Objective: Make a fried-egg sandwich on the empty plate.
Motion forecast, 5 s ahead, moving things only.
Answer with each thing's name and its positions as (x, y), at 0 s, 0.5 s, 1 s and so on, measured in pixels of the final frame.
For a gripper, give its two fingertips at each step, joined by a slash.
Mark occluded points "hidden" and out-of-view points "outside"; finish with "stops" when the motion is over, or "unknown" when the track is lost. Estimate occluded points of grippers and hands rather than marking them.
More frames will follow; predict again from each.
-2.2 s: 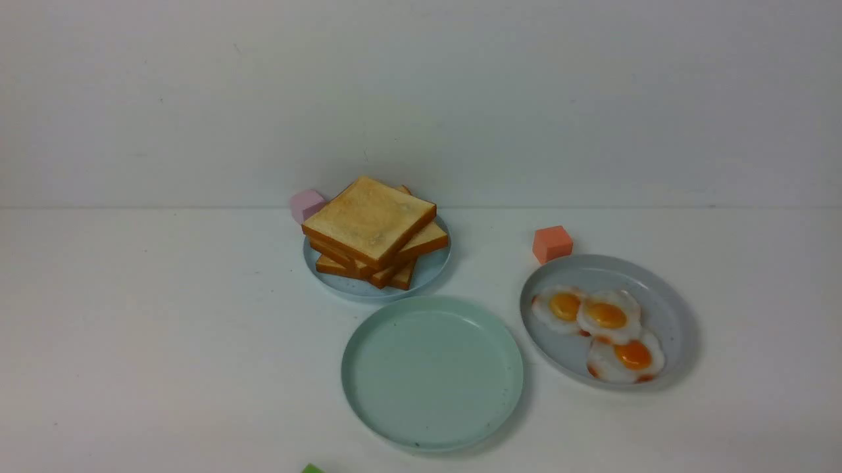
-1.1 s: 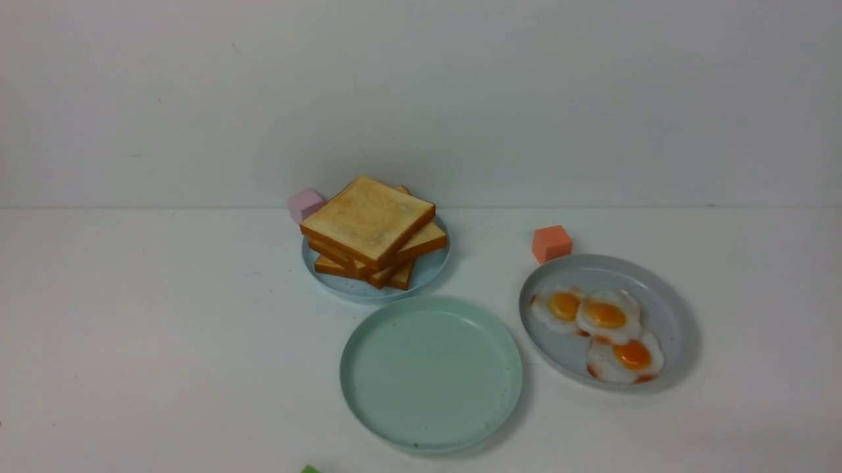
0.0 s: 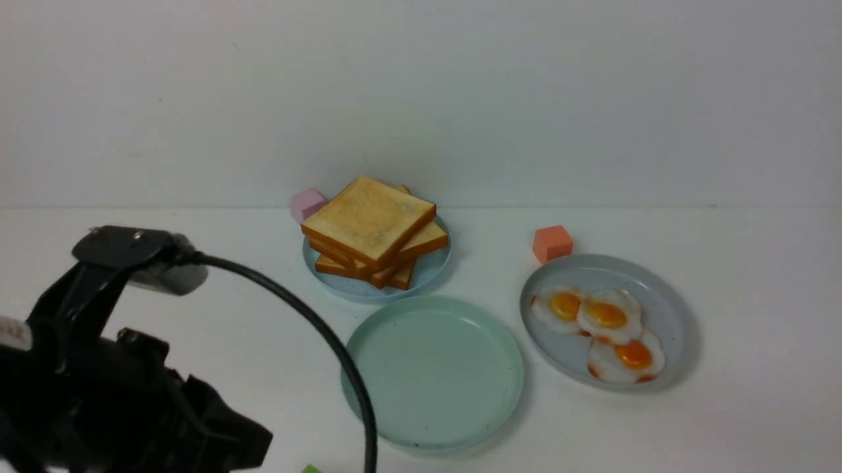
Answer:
toast slice: (370, 221) (370, 221) (370, 221) (370, 221) (370, 221) (370, 221) (366, 218) (384, 248) (422, 327) (427, 364) (429, 371)
robot's left gripper: (246, 443)/(260, 449) (370, 285)/(370, 285) (389, 232)/(420, 254) (379, 204)/(413, 219) (386, 205)/(411, 215) (385, 223)/(411, 237) (387, 231)/(401, 239) (394, 169)/(397, 171) (456, 352)/(458, 355) (446, 359)/(462, 379) (429, 257)/(472, 282)
robot's right gripper: outside outside outside outside outside outside outside outside outside outside (760, 394)/(787, 375)

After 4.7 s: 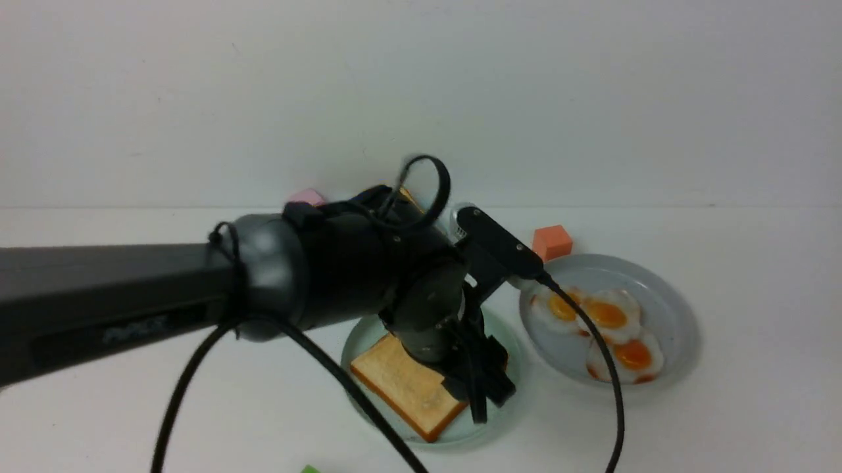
fried egg: (609, 315) (609, 315) (609, 315) (609, 315) hidden hidden hidden (639, 281) (575, 269) (460, 342) hidden
robot's left gripper: (438, 336)/(476, 375) (342, 283)/(348, 287) (134, 422)/(134, 422) (131, 422)/(131, 422) (131, 426)/(131, 426) (131, 425)/(131, 425) (132, 428)/(132, 428) (132, 442)/(133, 442) (120, 438)/(121, 439) (123, 421)/(124, 422) (122, 419)/(124, 421)
robot's right gripper: outside (672, 372)/(696, 352) (593, 348)/(632, 307) (589, 369)/(620, 331) (590, 357)/(619, 324) (584, 342)/(617, 309) (593, 340)/(618, 315) (622, 287)/(627, 282) (579, 267)/(586, 261) (456, 339)/(462, 332) (446, 323)/(451, 316)

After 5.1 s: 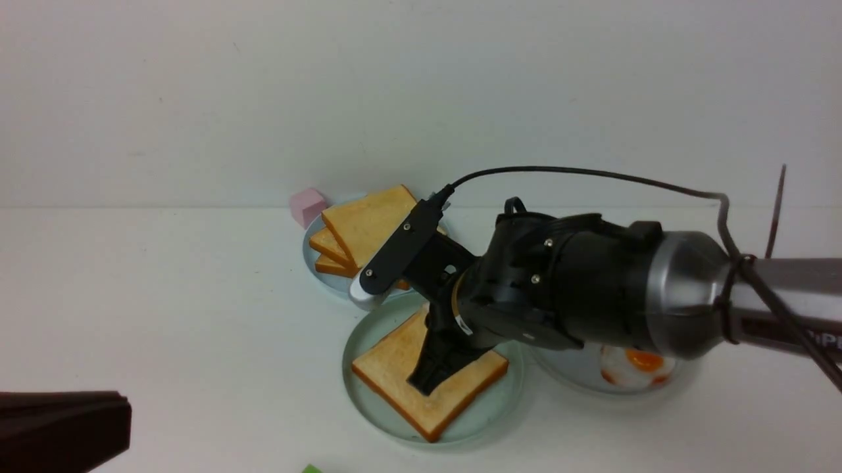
toast slice: (384, 230) (384, 230) (384, 230) (384, 230) (384, 230) (384, 229) (384, 228) (384, 227) (376, 193) (404, 274) (424, 342)
robot's left gripper: (122, 419)/(124, 421) (122, 419)/(125, 423) (122, 419)/(126, 424) (238, 425)/(238, 425) (382, 264)/(382, 264) (376, 236)/(398, 256) (370, 249)/(391, 273) (379, 248)/(389, 260) (379, 223)/(381, 225) (410, 336)/(412, 338) (418, 368)/(419, 370)
robot's right gripper: (446, 329)/(451, 321) (443, 336)/(452, 324) (409, 370)/(460, 311) (610, 307)/(616, 300) (796, 280)/(797, 279) (821, 278)/(823, 276) (821, 278)/(824, 276) (806, 310)/(810, 307) (804, 314)/(809, 309) outside outside

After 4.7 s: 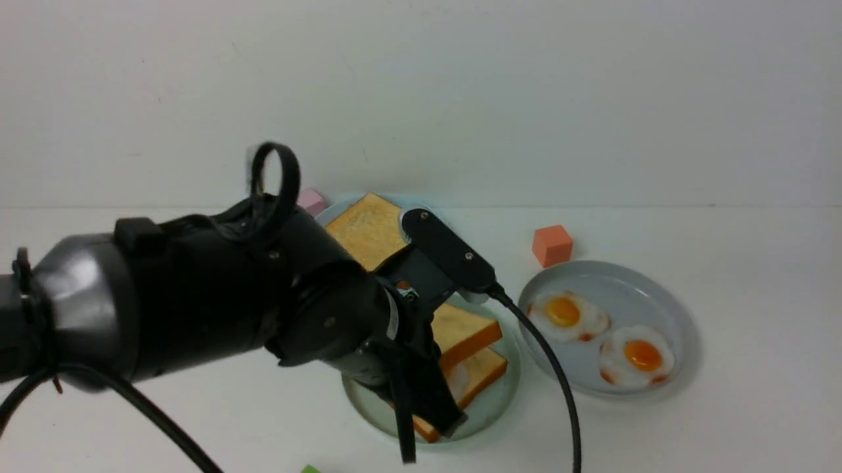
toast slice: (425, 339) (424, 344) (426, 352) (430, 362) stops
robot's left gripper: (417, 370)/(418, 372) (421, 374)/(423, 375) (428, 377)/(429, 379) (433, 399)/(435, 401) (423, 382)/(449, 412) (337, 202)/(337, 203) (82, 458)/(82, 458) outside stops

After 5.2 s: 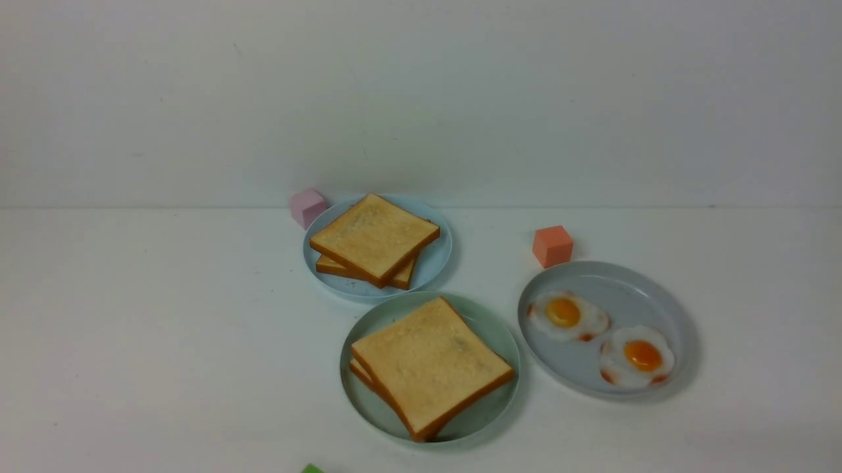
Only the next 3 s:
robot's left gripper: outside outside (8, 441)/(8, 441) outside stops

